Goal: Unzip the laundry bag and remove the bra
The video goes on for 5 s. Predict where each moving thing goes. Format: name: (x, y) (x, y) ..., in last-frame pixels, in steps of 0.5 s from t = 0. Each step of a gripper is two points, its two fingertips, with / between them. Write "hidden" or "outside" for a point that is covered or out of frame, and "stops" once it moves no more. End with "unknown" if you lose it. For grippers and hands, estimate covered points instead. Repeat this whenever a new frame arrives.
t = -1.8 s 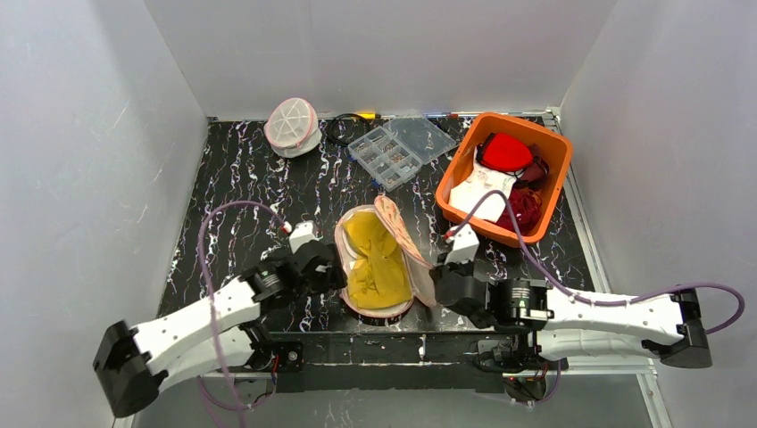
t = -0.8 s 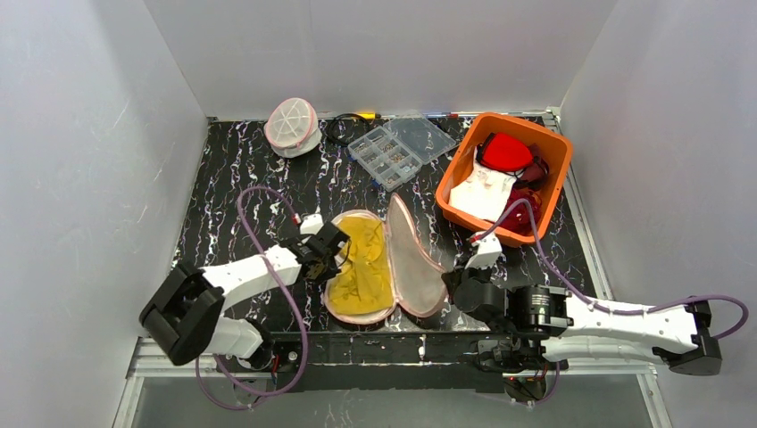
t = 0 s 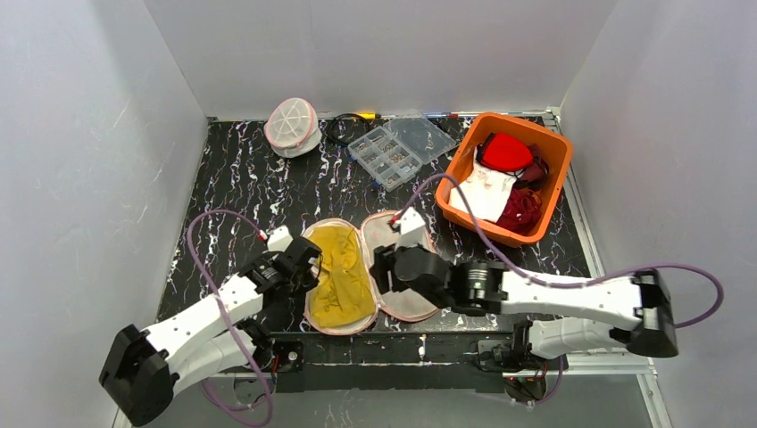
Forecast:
yellow bra: (339, 278) (339, 278) (339, 278) (339, 277) (338, 276) (338, 276) (337, 276) (337, 277) (341, 279) (364, 263) (415, 207)
robot's left gripper: (304, 283)/(311, 280) (311, 275)/(322, 270) (334, 268)/(338, 267) (326, 276)/(327, 275) (322, 279)/(324, 278) (323, 278)/(324, 277) (322, 279)/(324, 278) (323, 280)/(324, 279) (312, 279)/(322, 275) (300, 279)/(317, 271) (297, 281)/(314, 273)
robot's right gripper: (371, 268)/(393, 258) (392, 276)/(410, 272) (378, 272)/(399, 266) (354, 269)/(376, 264) (345, 269)/(366, 266) (340, 274)/(356, 271) (339, 276)/(353, 273) (342, 274)/(342, 274) (343, 268)/(343, 268) (359, 254)/(359, 254) (425, 173)/(425, 173)

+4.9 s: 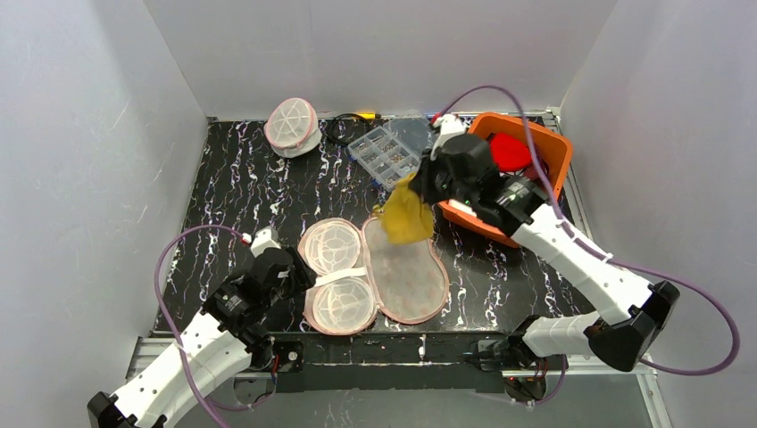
yellow bra: (407, 213) (473, 165) (486, 159) (488, 179) (488, 188) (487, 190) (489, 190) (502, 183) stops
robot's left gripper: (297, 281)/(314, 273) (302, 281)/(319, 273) (311, 282)/(327, 275) (315, 288)/(331, 280) (315, 287)/(330, 279) (314, 286)/(329, 279) (307, 287)/(323, 279) (299, 281)/(315, 273) (303, 294)/(321, 286) stops
robot's right gripper: (411, 184)/(411, 184) (487, 140)/(487, 140) (506, 125)/(506, 125) (490, 168)/(504, 174) (495, 159)/(523, 176) (493, 166)/(510, 176) (491, 168)/(515, 182) (411, 206)/(437, 203) (434, 275)/(456, 274) (439, 266)/(453, 266) (450, 267)/(450, 267)

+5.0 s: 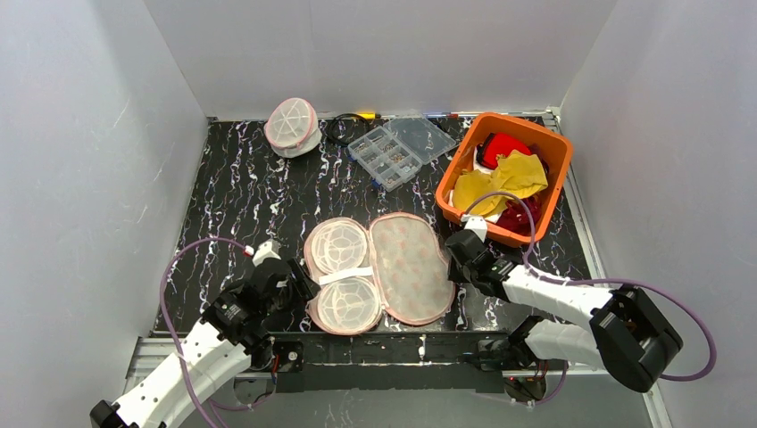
robot's left gripper: (301, 295)/(318, 287) (301, 298)/(317, 290) (314, 289)/(329, 284) (320, 275)/(336, 270) (319, 281)/(335, 276) (318, 281)/(333, 277) (327, 285)/(339, 282) (345, 290)/(354, 287) (342, 290)/(352, 288) (331, 288)/(344, 285) (322, 291)/(337, 286)
robot's right gripper: (451, 268)/(451, 268) (458, 267)/(458, 267) (451, 271)/(466, 273) (448, 273)/(466, 275) (456, 270)/(456, 270) (441, 245)/(441, 245) (425, 256)/(425, 256) (419, 252)/(419, 252) (403, 247)/(403, 247) (387, 248)/(387, 248) (363, 257)/(363, 257)

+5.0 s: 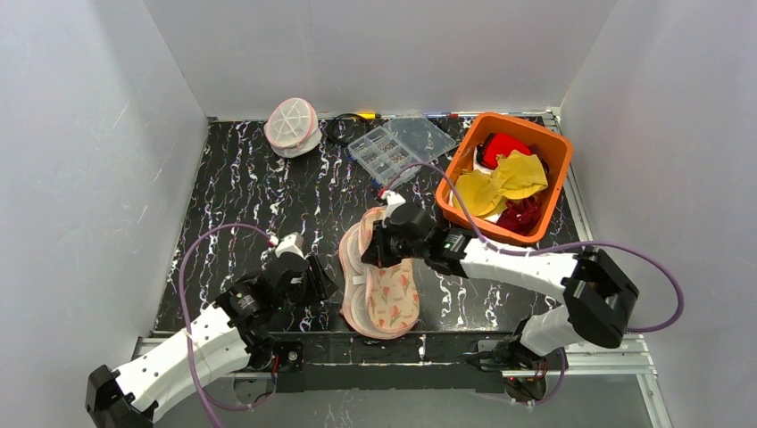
peach floral laundry bag: (380, 277) (379, 280) (378, 280) (378, 280) (377, 279) (377, 279) (377, 279) (377, 279) (374, 280) (369, 281) (349, 265)
robot's left gripper: (321, 291)/(336, 287) (316, 295)/(332, 290) (317, 287)/(334, 283) (333, 279)/(348, 278) (339, 283)/(341, 283) (339, 279)/(343, 277) (321, 286)/(354, 277) (330, 292)/(359, 281) (342, 298)/(360, 288) (345, 301)/(347, 300) (331, 278)/(332, 278)
robot's right gripper: (362, 258)/(362, 258) (346, 273)/(354, 270) (372, 256)/(395, 245) (414, 281)/(434, 275) (413, 284)/(433, 278) (412, 286)/(431, 281) (413, 287)/(433, 282) (411, 291)/(431, 286) (410, 292)/(430, 287) (411, 291)/(429, 286) (417, 291)/(435, 285)

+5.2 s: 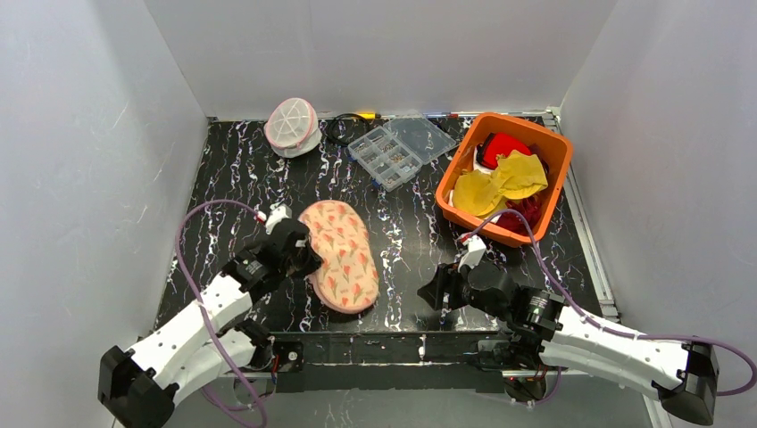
peach floral laundry bag: (339, 257) (302, 225) (291, 211) (282, 200) (274, 189) stops
robot's left gripper: (319, 261)/(321, 260) (280, 237)/(281, 235) (271, 218)/(271, 216) (275, 223)/(273, 207) (272, 213)/(278, 193) (319, 201)/(330, 195) (315, 200)/(324, 194) (287, 161)/(298, 138) (285, 166)/(290, 141) (280, 159)/(285, 135) (281, 147)/(285, 130)
robot's right gripper: (419, 290)/(437, 285) (420, 291)/(439, 285) (416, 294)/(435, 286) (414, 293)/(433, 285) (417, 290)/(436, 282) (416, 291)/(436, 281) (415, 289)/(435, 279) (411, 282)/(431, 271) (408, 274)/(429, 265) stops

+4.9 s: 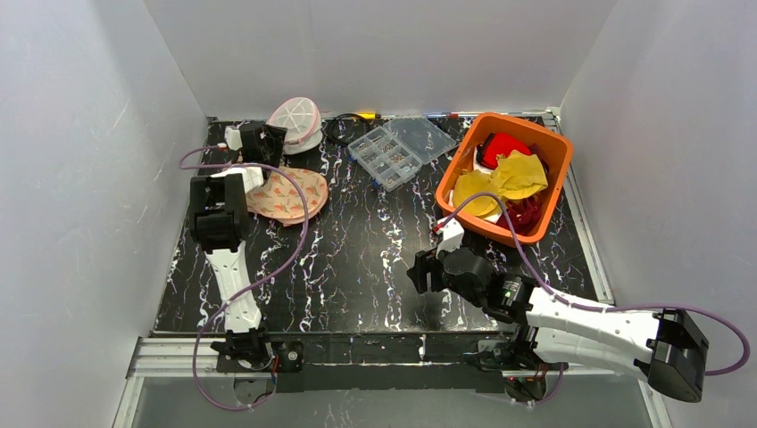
round white mesh laundry bag: (295, 125) (297, 123) (300, 122) (332, 180) (364, 240) (370, 268) (355, 271) (348, 271) (341, 271) stops
robot's left gripper: (280, 149)/(284, 129) (286, 144)/(287, 140) (285, 130)/(285, 128) (282, 88)/(282, 86) (364, 203)/(365, 202) (384, 263)/(385, 262) (333, 260)/(352, 255) (299, 219)/(317, 205) (298, 211)/(301, 207) (295, 215)/(298, 211) (289, 221)/(298, 208)
robot's right gripper: (408, 271)/(429, 261) (409, 269)/(430, 260) (415, 267)/(436, 258) (418, 250)/(442, 240) (430, 232)/(454, 225) (422, 256)/(445, 249) (416, 274)/(437, 267) (410, 277)/(430, 270) (407, 282)/(426, 275) (403, 283)/(423, 276) (383, 272)/(405, 271)

